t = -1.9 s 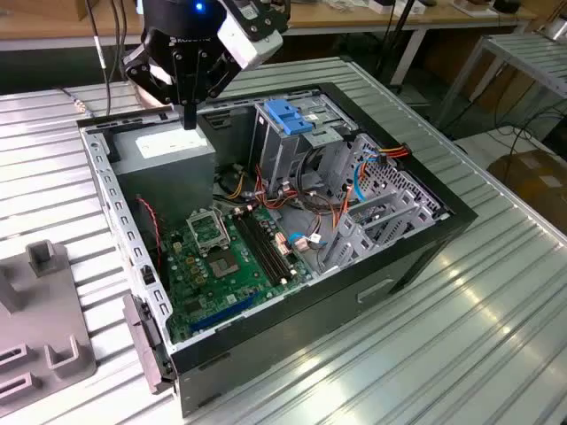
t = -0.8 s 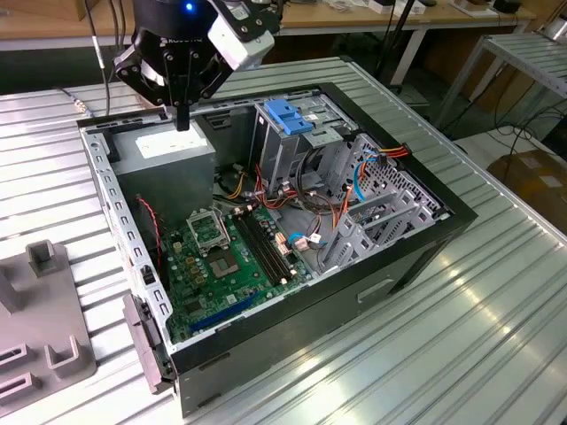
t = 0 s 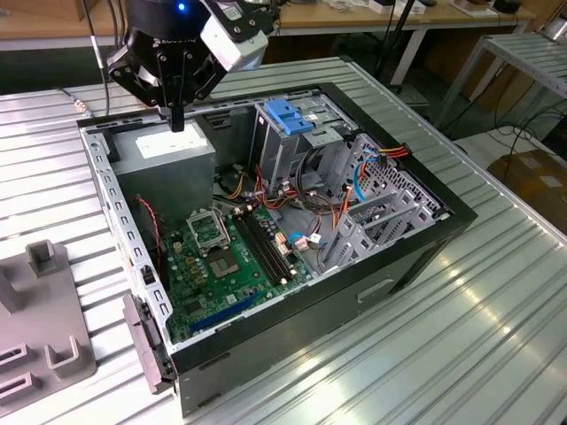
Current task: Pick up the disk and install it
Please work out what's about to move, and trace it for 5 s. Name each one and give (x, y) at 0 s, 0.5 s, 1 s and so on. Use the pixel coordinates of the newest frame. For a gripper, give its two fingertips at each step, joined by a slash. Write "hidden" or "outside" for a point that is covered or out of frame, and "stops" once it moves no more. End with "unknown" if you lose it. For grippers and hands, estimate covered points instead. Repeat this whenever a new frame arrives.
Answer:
gripper: (180, 129)/(180, 129) (177, 130)/(177, 130) (174, 130)/(174, 130) (171, 131)/(171, 131) (169, 131)/(168, 131) (166, 132)/(166, 132) (163, 133)/(163, 133) (160, 133)/(159, 133) (156, 134)/(155, 134) (151, 135)/(151, 135) (145, 136)/(145, 136)

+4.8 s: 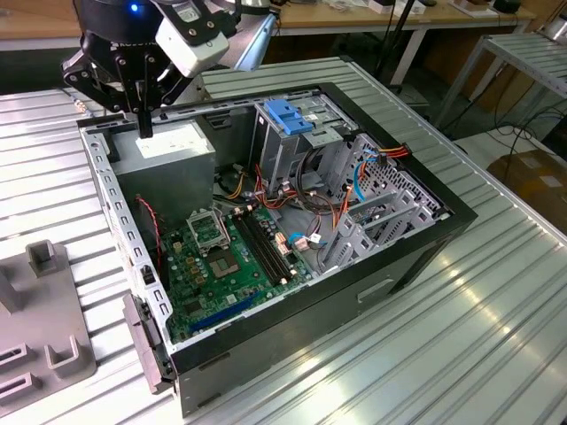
gripper: (149, 136)/(148, 136) (140, 137)/(140, 137) (133, 139)/(133, 139) (127, 140)/(126, 140) (119, 142)/(119, 142) (112, 143)/(112, 143) (101, 146)/(101, 146) (94, 147)/(94, 147) (81, 150)/(81, 150) (71, 152)/(71, 152) (56, 153)/(55, 153)

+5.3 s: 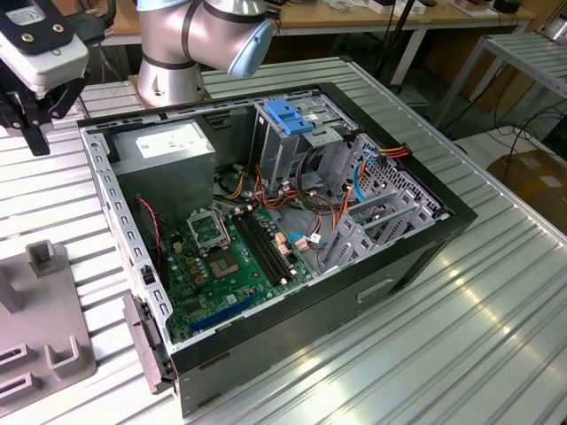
gripper: (46, 154)/(45, 154) (33, 152)/(33, 152) (21, 151)/(21, 151) (2, 150)/(2, 150) outside outside outside outside outside outside outside

